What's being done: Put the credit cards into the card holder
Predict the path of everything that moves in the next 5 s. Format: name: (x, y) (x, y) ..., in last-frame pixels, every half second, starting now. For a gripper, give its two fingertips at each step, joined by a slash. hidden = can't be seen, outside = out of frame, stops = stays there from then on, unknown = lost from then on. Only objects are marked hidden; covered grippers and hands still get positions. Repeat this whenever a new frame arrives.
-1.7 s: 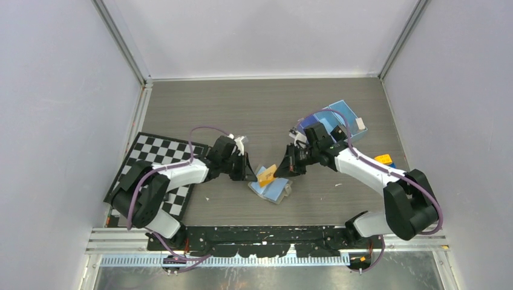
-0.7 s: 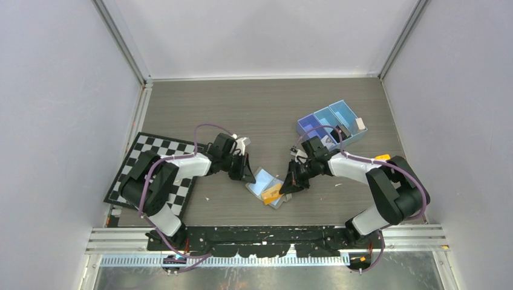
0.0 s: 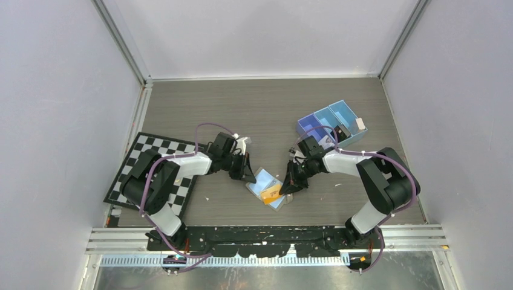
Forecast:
robot's right gripper: (281, 193)/(281, 193) (281, 192)/(281, 192) (284, 191)/(284, 191) (283, 190)/(283, 190) (281, 189)/(281, 190) (278, 190)/(278, 190) (277, 191)/(277, 191) (277, 189)/(277, 189) (279, 183)/(279, 183) (276, 188)/(277, 189) (275, 188)/(275, 188)

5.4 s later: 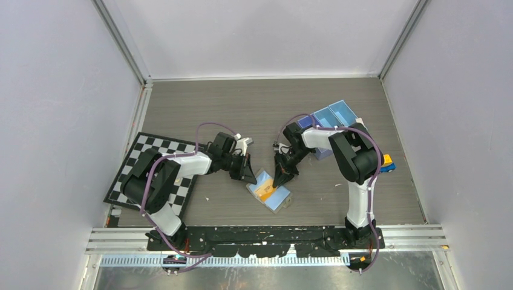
robot's left gripper: (256, 182)/(257, 182) (256, 187)/(256, 187) (256, 184)/(257, 184) (252, 189)/(256, 189) (253, 187)/(256, 187) (254, 187)/(255, 187) (249, 188)/(250, 188) stops
robot's right gripper: (275, 187)/(275, 187) (278, 179)/(282, 180) (283, 174)/(287, 175) (277, 187)/(281, 188) (279, 190)/(284, 192) (283, 192)/(289, 194) (282, 188)/(288, 191) (279, 189)/(284, 191) (274, 193)/(278, 194) (276, 187)/(281, 189) (283, 184)/(289, 186)

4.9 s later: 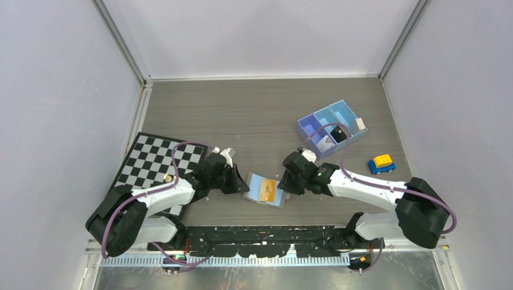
robot's right gripper: (279, 186)/(285, 189) (274, 186)/(280, 188) (269, 189)/(275, 192) (271, 192)/(277, 194) (268, 193)/(273, 195) (264, 192)/(268, 194) (261, 191)/(266, 193) (264, 190)/(270, 192) (265, 190)/(270, 192) (263, 189)/(267, 191) (265, 187)/(272, 189)

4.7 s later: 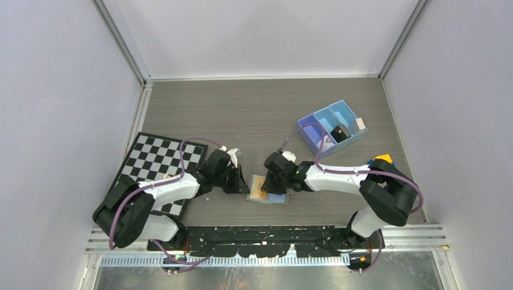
robot's right gripper: (262, 189)/(266, 190) (267, 186)/(274, 188) (267, 184)/(273, 186) (265, 185)/(269, 187) (265, 185)/(268, 186) (265, 184)/(268, 186) (262, 184)/(265, 184) (270, 178)/(277, 180) (280, 187)/(286, 189) stops

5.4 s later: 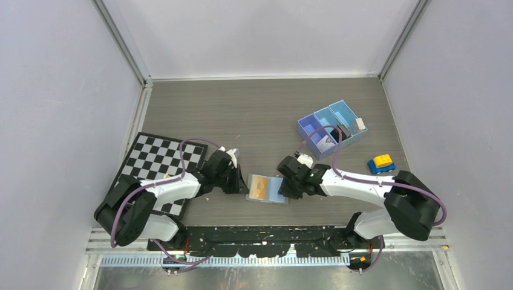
robot's right gripper: (279, 192)/(284, 194) (269, 189)/(273, 191) (256, 187)/(261, 188) (257, 182)/(264, 183) (280, 189)/(287, 190) (280, 190)/(286, 192) (279, 193)/(283, 194) (277, 193)/(284, 194) (279, 193)/(286, 195) (279, 195)/(285, 196) (274, 191)/(280, 193)

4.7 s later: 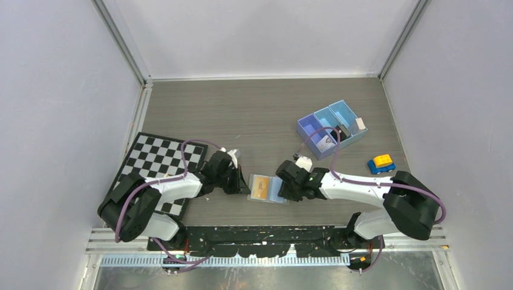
robot's left gripper: (249, 191)/(249, 191) (249, 191)/(250, 191) (248, 190)/(250, 190) (234, 179)/(248, 178) (221, 144)/(238, 144) (212, 147)/(231, 149) stops
robot's right gripper: (279, 194)/(285, 196) (266, 185)/(272, 187) (254, 166)/(263, 167) (298, 122)/(316, 126) (343, 121)/(362, 130) (353, 124)/(372, 130) (353, 123)/(372, 126) (359, 129)/(377, 131) (360, 127)/(377, 129) (357, 126)/(374, 128) (357, 128)/(373, 130)

